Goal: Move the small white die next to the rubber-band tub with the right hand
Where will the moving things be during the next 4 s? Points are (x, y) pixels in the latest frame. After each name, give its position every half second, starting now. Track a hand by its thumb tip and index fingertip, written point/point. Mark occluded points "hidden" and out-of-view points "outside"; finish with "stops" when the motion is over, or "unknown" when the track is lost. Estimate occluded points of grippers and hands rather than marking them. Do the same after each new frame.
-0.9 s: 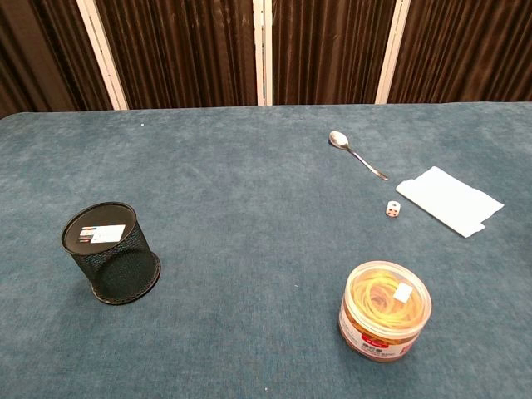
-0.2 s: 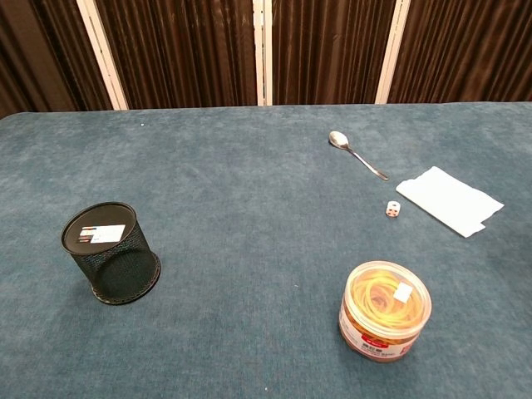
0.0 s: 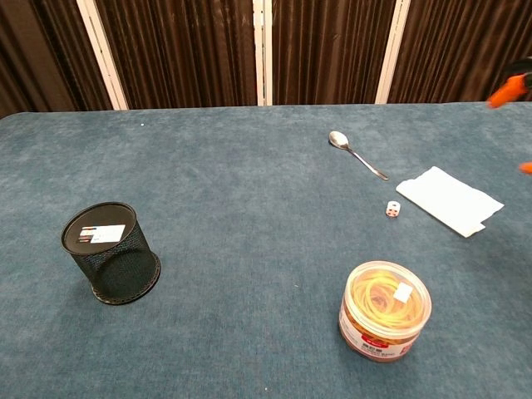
small white die: (393, 209) (393, 209) (393, 209) (393, 209) (393, 209) (394, 209) (388, 174) (371, 178) (308, 274)
right hand: (521, 167)/(490, 104) (420, 191)/(402, 158) (391, 208)/(378, 182) (393, 219)/(385, 195) (391, 220)/(386, 204) (392, 214)/(387, 207) (390, 174)/(382, 163) (418, 134)/(401, 112) (476, 150)/(454, 112)

